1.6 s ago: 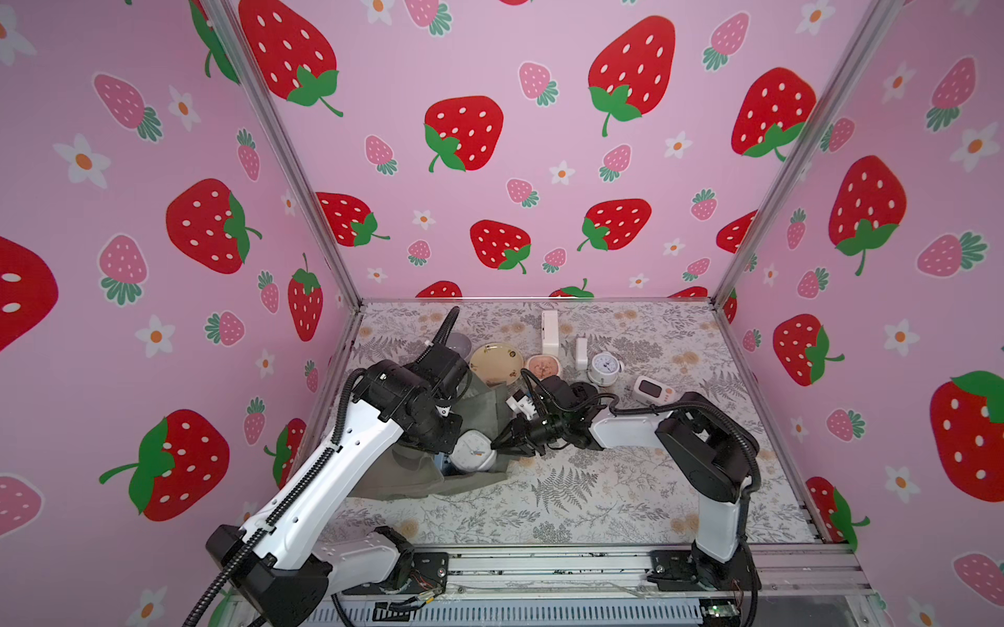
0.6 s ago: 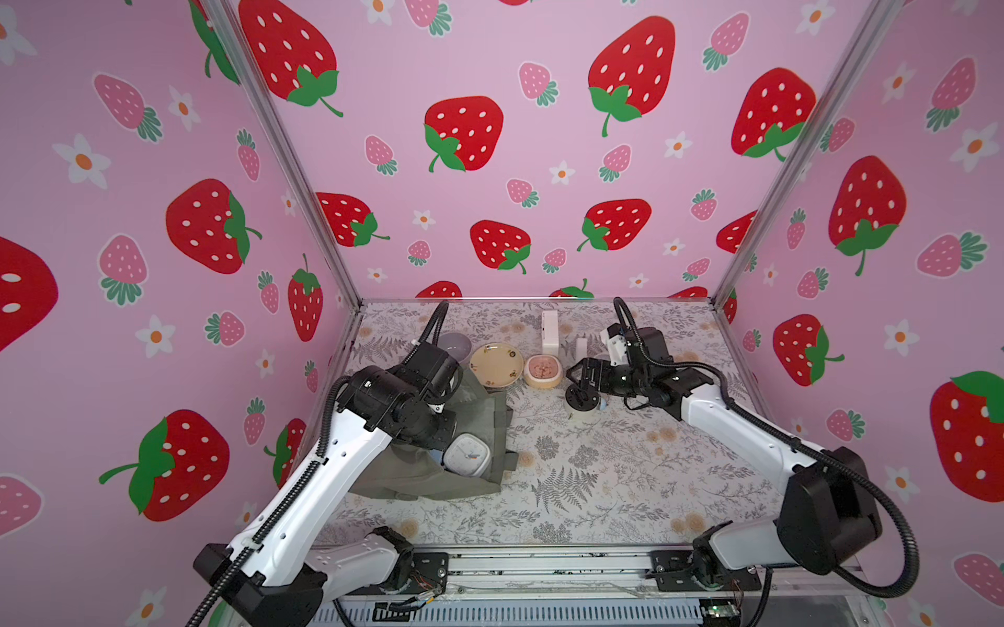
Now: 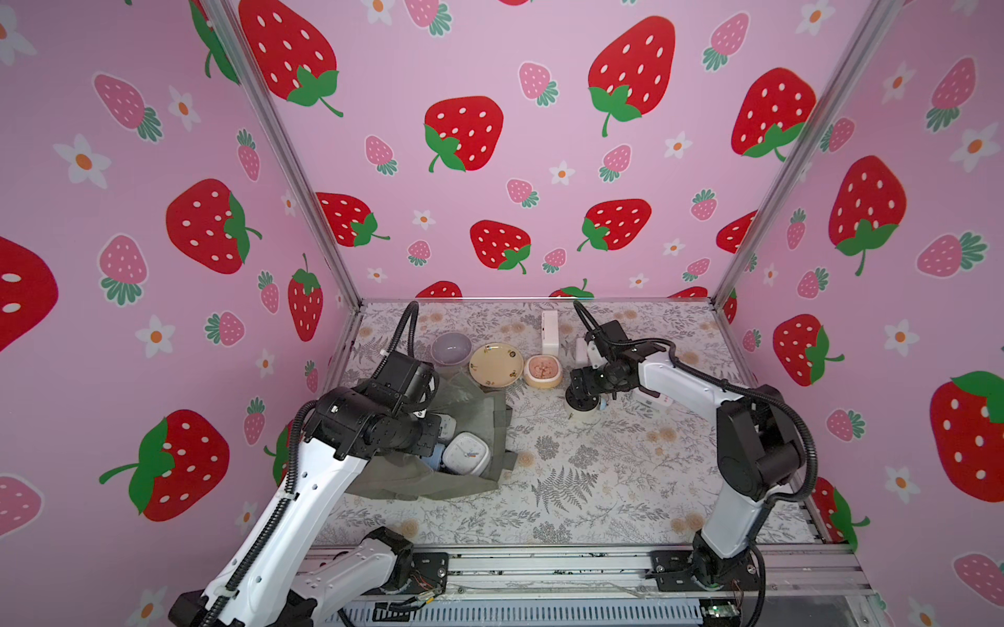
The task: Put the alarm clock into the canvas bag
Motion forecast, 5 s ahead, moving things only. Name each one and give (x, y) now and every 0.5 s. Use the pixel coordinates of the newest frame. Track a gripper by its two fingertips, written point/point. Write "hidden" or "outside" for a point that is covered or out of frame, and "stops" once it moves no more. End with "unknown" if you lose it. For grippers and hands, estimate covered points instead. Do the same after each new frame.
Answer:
cream round alarm clock with blue face and black back: (582, 403) (576, 388) (570, 373) (562, 344) (564, 309) (569, 297) (569, 296) (568, 299) (568, 301) (573, 324) (580, 335)
robot's left gripper: (426, 433)/(428, 433) (427, 430)/(431, 431) (416, 417)/(441, 420) (433, 350)/(480, 355) (540, 312)/(588, 350) (541, 293)/(593, 328) (546, 295)/(590, 322) (552, 293)/(581, 308) (543, 299)/(566, 321) (556, 321)/(563, 347) (570, 327)/(570, 352)
robot's right gripper: (572, 389)/(605, 383) (564, 400)/(598, 393) (565, 399)/(595, 393) (559, 326)/(571, 340) (572, 288)/(565, 311) (581, 280)/(567, 303) (579, 282)/(562, 305) (582, 281)/(563, 303) (614, 278)/(596, 307) (610, 294)/(604, 328) (597, 318)/(596, 346)

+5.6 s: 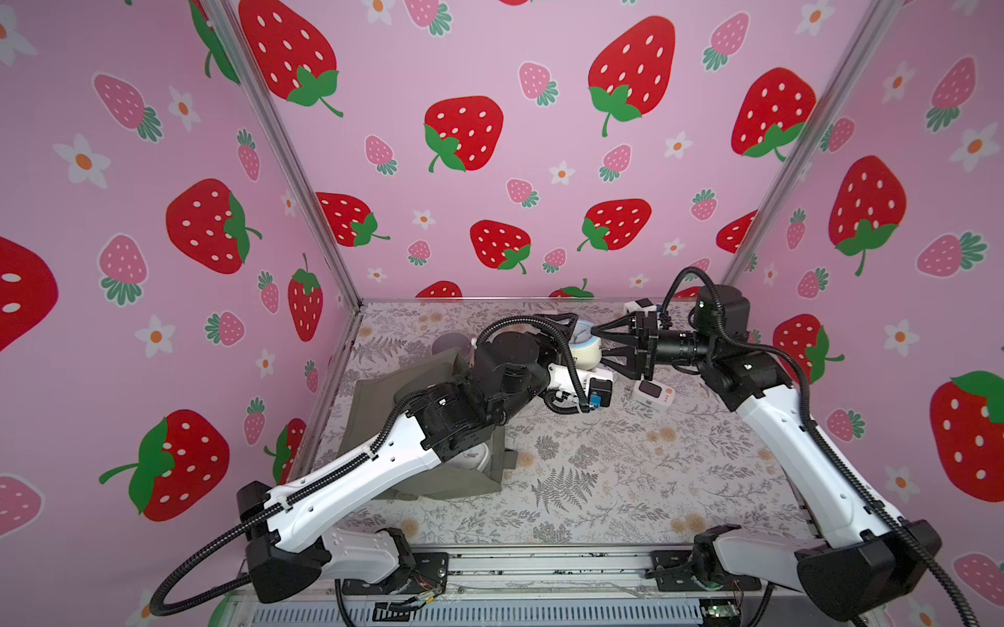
olive green canvas bag: (424, 436) (424, 436) (424, 436) (424, 436) (422, 436) (415, 438) (401, 444) (409, 439) (409, 439) (411, 435) (450, 411)
white rounded-square analog clock: (466, 453) (466, 453) (466, 453) (466, 453) (466, 450) (467, 445) hidden (469, 445) (469, 447) (472, 442) (484, 400)
cream round alarm clock with blue face and black back: (582, 343) (570, 356) (550, 383) (517, 418) (475, 424) (430, 419) hidden (409, 413) (409, 414) (408, 411) (419, 398)
robot's left gripper: (571, 315)/(569, 360) (472, 325)/(511, 365) (443, 385)/(482, 394) (429, 407)/(467, 409) (427, 418)/(428, 418) (403, 391)/(404, 391) (393, 391)/(394, 391) (385, 404)/(386, 403) (388, 403)/(389, 403) (384, 397)/(385, 397) (382, 408)/(383, 407)
robot's right gripper: (591, 333)/(591, 356) (595, 338)/(596, 353) (556, 390)/(564, 395) (530, 414)/(537, 418) (498, 422)/(505, 426) (405, 409)/(415, 408) (394, 415)/(420, 408) (517, 404)/(532, 411) (506, 437)/(519, 447) (493, 445)/(494, 445) (514, 373)/(515, 373)

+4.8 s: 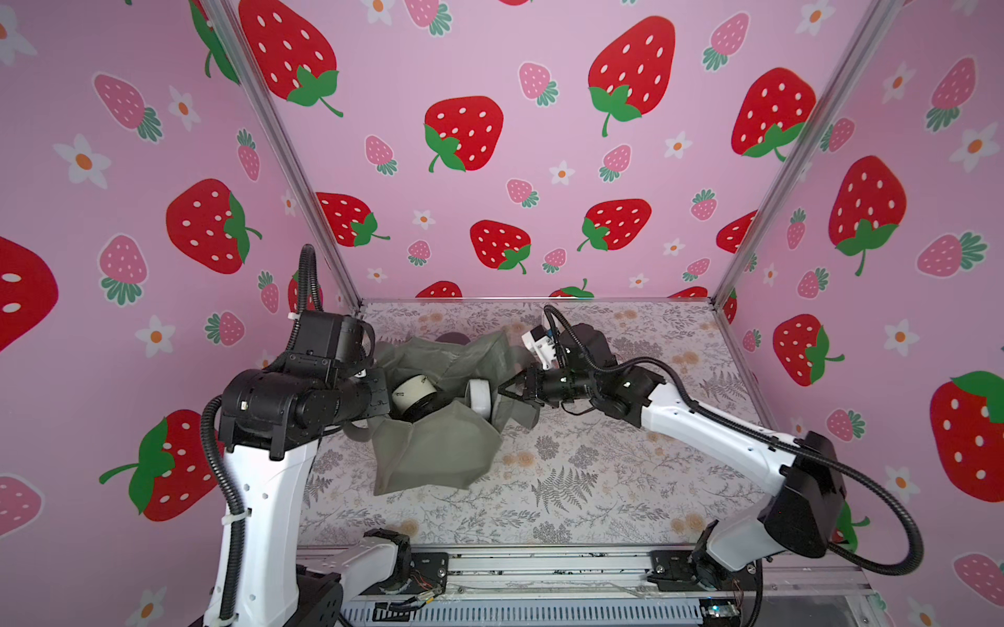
olive green canvas bag: (447, 411) (456, 412) (456, 421) (436, 445) (427, 450) stops
white rounded-square analog clock: (479, 400) (496, 400) (498, 410) (471, 438) stops
cream round alarm clock with blue face and black back: (416, 397) (427, 402) (425, 411) (395, 428) (390, 434) stops
white twin-bell alarm clock: hidden hidden hidden hidden (604, 368) (604, 368) (604, 368) (604, 368) (605, 368) (608, 359) (546, 331)
robot's left gripper: (375, 392)/(376, 392) (395, 404)/(396, 404) (374, 411)/(375, 411) (353, 438)/(354, 438) (343, 436)/(363, 430) (317, 400)/(364, 385) (382, 368)/(420, 355) (430, 356)/(466, 347) (395, 377)/(434, 360) (319, 394)/(360, 366) (313, 433)/(352, 408)
robot's right gripper: (500, 389)/(500, 390) (536, 371)/(537, 371) (523, 401)/(524, 401) (489, 428)/(505, 422) (576, 361)/(601, 371) (555, 372)/(587, 372) (589, 340)/(625, 343) (590, 356)/(624, 358) (594, 367)/(623, 369) (601, 355)/(629, 358) (542, 311)/(570, 306)

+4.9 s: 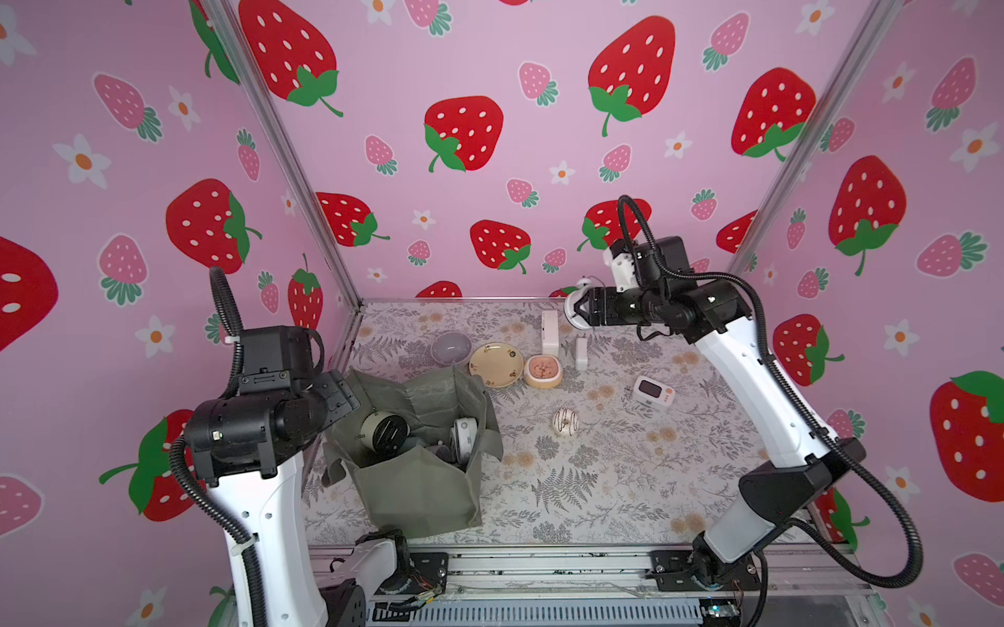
white twin-bell alarm clock: (584, 306) (442, 400) (428, 422) (428, 429) (427, 436) (428, 440) stops
robot's left gripper: (300, 419)/(342, 392) (332, 446)/(359, 427) (356, 428)/(357, 428) (356, 426)/(356, 426) (355, 426)/(355, 425) (357, 429)/(358, 428) stops
robot's right gripper: (576, 309)/(604, 307) (443, 407)/(467, 385) (425, 440)/(449, 415) (427, 437)/(452, 412) (429, 434)/(453, 406) (421, 461)/(440, 432) (431, 420)/(462, 379) (623, 346)/(661, 340) (634, 397)/(662, 376) (636, 401)/(654, 384) (635, 400)/(660, 376)

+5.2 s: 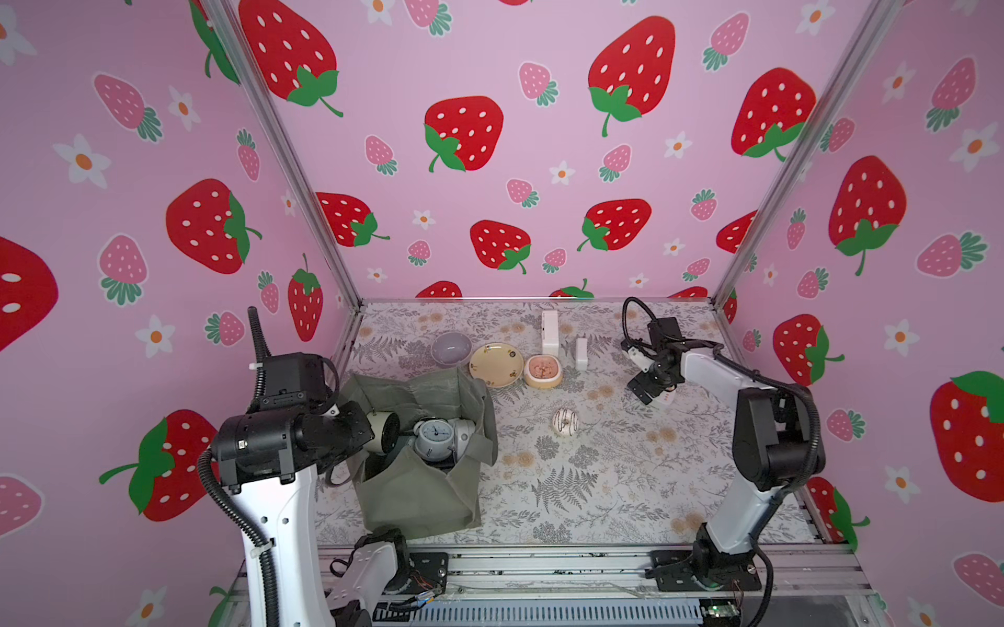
white rectangular digital clock with dark screen: (653, 390) (652, 391) (644, 382) (597, 329) (505, 344) (408, 382) (408, 414) hidden hidden (433, 447) (433, 447)
robot's left gripper: (358, 435)/(359, 434) (357, 435)/(358, 435) (357, 435)/(357, 435) (357, 435)/(357, 435) (360, 436)/(361, 436) (365, 433)/(365, 433) (362, 431)/(363, 430) (353, 426)/(354, 426) (354, 426)/(354, 426) (357, 424)/(358, 423) (342, 425)/(365, 410)
robot's right gripper: (638, 394)/(664, 371) (635, 401)/(657, 385) (633, 397)/(652, 387) (592, 319)/(611, 310) (460, 342)/(470, 321) (403, 403)/(417, 375) (409, 433)/(420, 403) (417, 459)/(429, 420) (420, 447)/(434, 404) (507, 325)/(542, 304) (578, 323)/(603, 329)

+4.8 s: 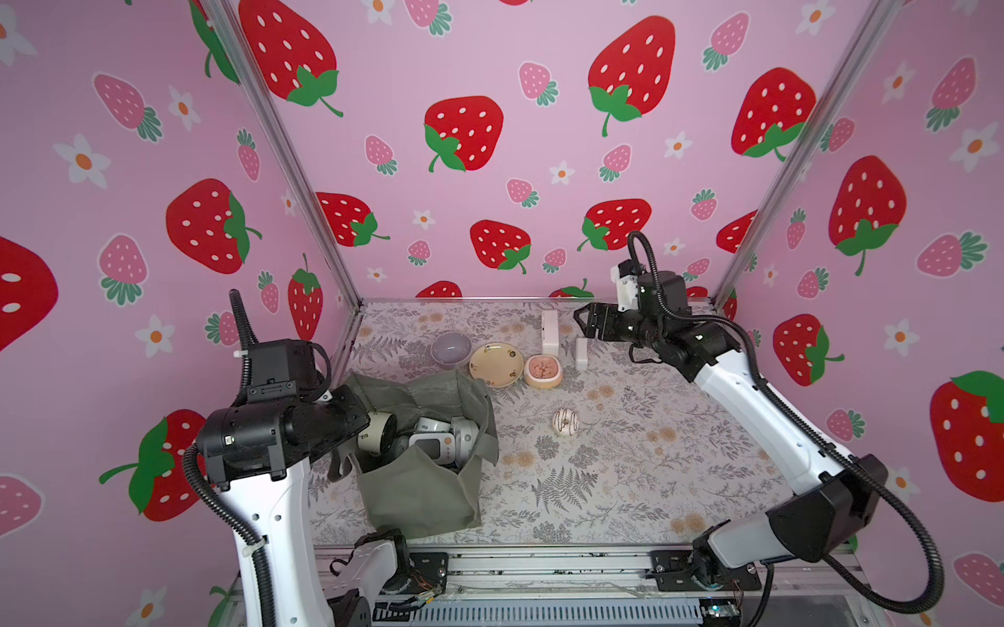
small white square digital clock: (582, 353) (582, 353) (582, 353) (582, 353) (593, 330) (570, 307) (495, 335) hidden hidden hidden hidden
robot's left gripper: (345, 422)/(364, 411) (324, 416)/(353, 398) (333, 396)/(361, 381) (371, 376)/(392, 363) (368, 375)/(387, 361) (366, 390)/(384, 373) (347, 400)/(367, 382) (373, 432)/(389, 415) (367, 417)/(383, 401) (364, 408)/(380, 392) (357, 404)/(375, 389)
robot's right gripper: (573, 315)/(602, 317) (574, 344)/(594, 350) (576, 343)/(594, 345) (578, 354)/(593, 355) (582, 345)/(592, 346) (569, 310)/(573, 314) (487, 330)/(489, 331) (436, 393)/(443, 389) (415, 446)/(420, 433) (416, 475)/(423, 455) (410, 469)/(427, 430)

